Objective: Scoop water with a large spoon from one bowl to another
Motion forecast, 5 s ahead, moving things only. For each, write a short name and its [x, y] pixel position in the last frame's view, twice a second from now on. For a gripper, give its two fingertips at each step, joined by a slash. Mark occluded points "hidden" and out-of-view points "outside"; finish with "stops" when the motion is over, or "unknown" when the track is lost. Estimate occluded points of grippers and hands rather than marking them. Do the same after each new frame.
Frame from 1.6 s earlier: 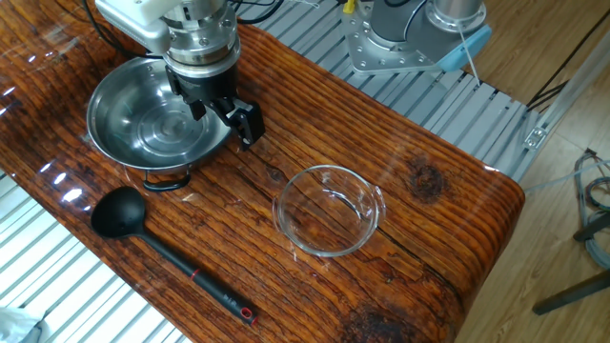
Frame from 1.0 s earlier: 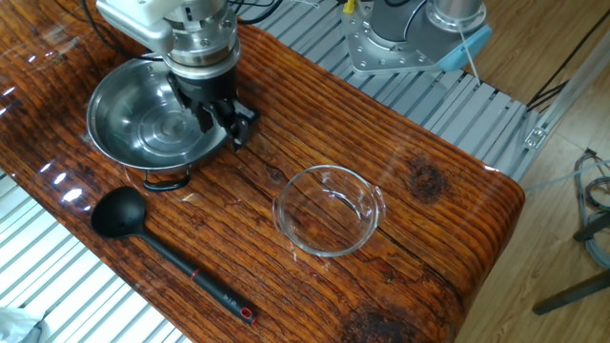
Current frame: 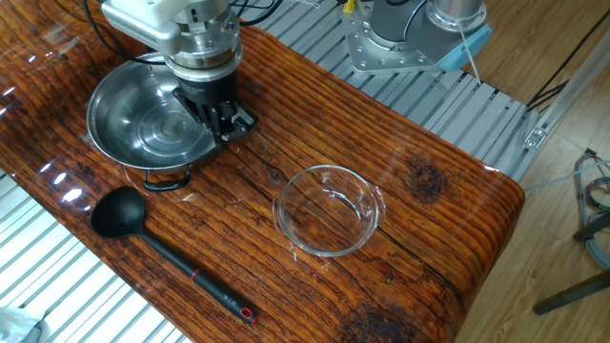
gripper: [223, 142]/[223, 141] [225, 143]/[224, 142] [224, 145]/[223, 145] [223, 158]/[222, 158] [221, 170]/[221, 170] [221, 173]/[221, 173] [222, 174]/[221, 173] [223, 174]/[222, 174] [222, 173]/[221, 173] [220, 166]/[219, 166] [226, 158]/[226, 158]

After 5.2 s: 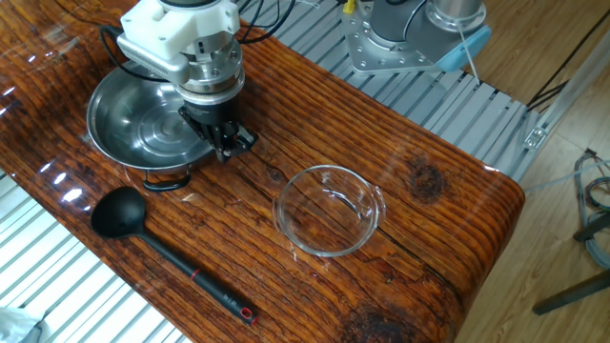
gripper: [226, 157]/[225, 157] [221, 162]/[221, 162] [218, 167]/[217, 167] [217, 173]/[217, 173] [208, 204]/[208, 204] [209, 232]/[203, 230] [207, 246]/[201, 246] [215, 255]/[192, 260] [217, 268]/[193, 278] [226, 277]/[200, 291] [234, 274]/[209, 292]

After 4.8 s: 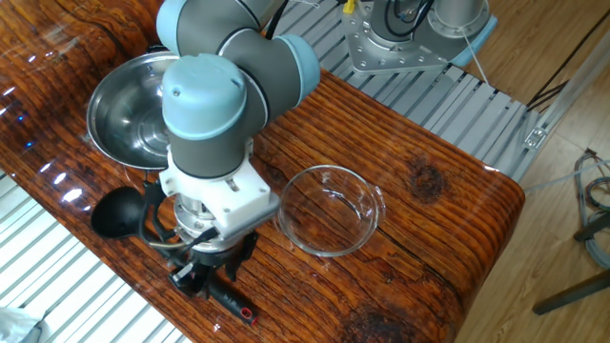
gripper: [231, 276]/[205, 292] [239, 273]/[214, 292] [240, 270]/[217, 289] [238, 266]/[214, 285] [234, 271]/[210, 289] [238, 282]/[214, 300] [241, 287]/[218, 306] [238, 288]/[215, 308] [237, 287]/[215, 308] [239, 293]/[224, 307] [229, 300]/[229, 301]

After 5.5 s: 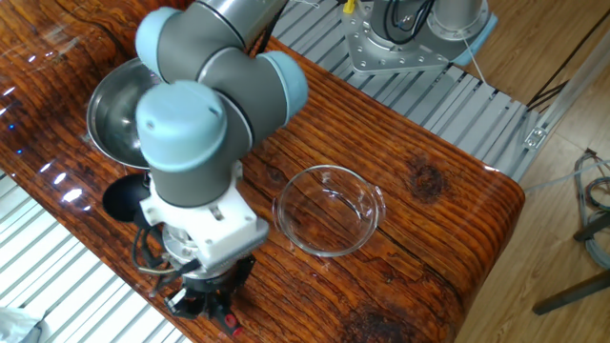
black ladle with red tip: [172, 254] [156, 263] [145, 250] [134, 228] [132, 200] [142, 167] [159, 158] [184, 152] [193, 157] [187, 155] [185, 152]
gripper: [218, 305]/[217, 306] [206, 313]/[205, 313] [193, 302]/[192, 302] [180, 278]/[179, 278] [166, 245]/[166, 245] [171, 217]/[170, 217] [188, 211]/[188, 211] [199, 206]/[199, 206] [209, 208]/[208, 208] [203, 206]/[203, 206] [199, 205]/[199, 206]

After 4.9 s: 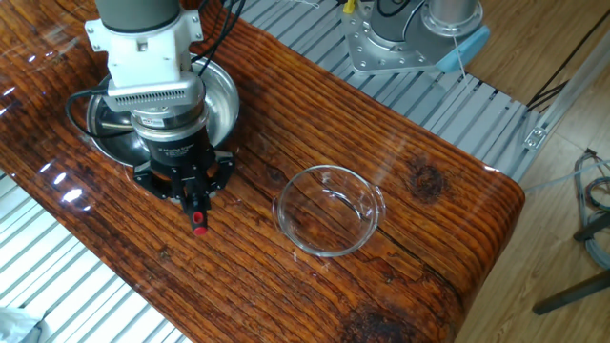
black ladle with red tip: [182, 152] [196, 156] [212, 149] [203, 137] [204, 134] [207, 135] [205, 135] [204, 139] [201, 142] [191, 144] [169, 148]
gripper: [199, 205]/[198, 205] [204, 210]/[203, 211] [217, 196]/[216, 197] [208, 185]/[207, 185] [209, 179]/[209, 179] [215, 177]/[214, 177] [216, 175]/[216, 175] [216, 177]/[215, 177] [215, 179]/[214, 179] [202, 180]/[202, 180] [172, 186]/[171, 187]

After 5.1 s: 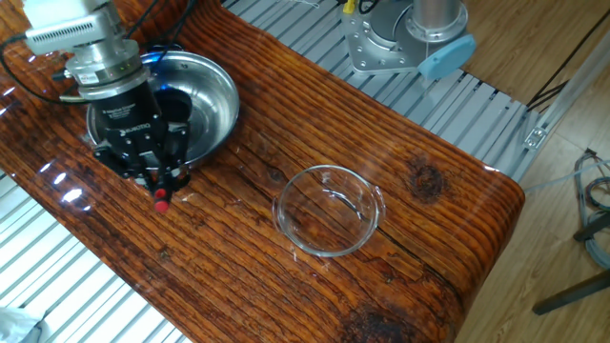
black ladle with red tip: [165, 149] [161, 157] [160, 158] [160, 155] [166, 151] [172, 147] [176, 143] [176, 140] [175, 139] stops
gripper: [168, 188]/[167, 188] [153, 197]/[153, 197] [149, 195]/[148, 195] [147, 190]/[146, 190] [148, 184]/[147, 184] [154, 179]/[154, 179] [159, 175]/[158, 174] [156, 172]/[155, 172] [161, 171]/[161, 171] [152, 170]/[151, 170] [148, 170]/[147, 170]

